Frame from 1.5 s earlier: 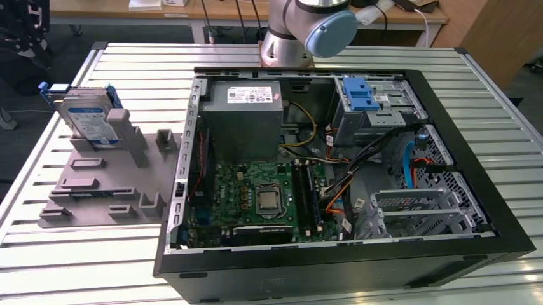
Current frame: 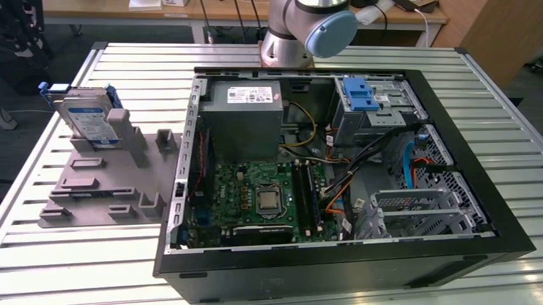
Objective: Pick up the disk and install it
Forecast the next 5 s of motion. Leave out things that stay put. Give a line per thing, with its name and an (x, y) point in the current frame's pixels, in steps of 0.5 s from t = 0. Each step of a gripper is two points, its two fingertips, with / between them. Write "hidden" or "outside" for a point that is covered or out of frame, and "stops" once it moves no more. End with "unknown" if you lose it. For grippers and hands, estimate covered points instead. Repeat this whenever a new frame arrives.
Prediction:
gripper: (45, 66)/(45, 66) (45, 67)/(45, 67) (45, 69)/(45, 69) (47, 71)/(47, 71) (50, 72)/(50, 72) (51, 72)/(50, 72) (51, 72)/(50, 72) (51, 71)/(50, 73) (56, 68)/(46, 78) (58, 68)/(46, 82) (59, 70)/(47, 84)

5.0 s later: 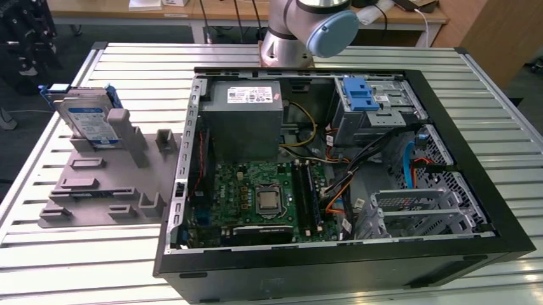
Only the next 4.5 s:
gripper: (59, 70)/(47, 84) (59, 69)/(47, 84) (61, 69)/(47, 86) (63, 73)/(49, 90) (65, 78)/(52, 95) (67, 81)/(54, 98) (68, 84)/(55, 101) (69, 86)/(56, 103) (70, 88)/(58, 105) (72, 90)/(60, 107)

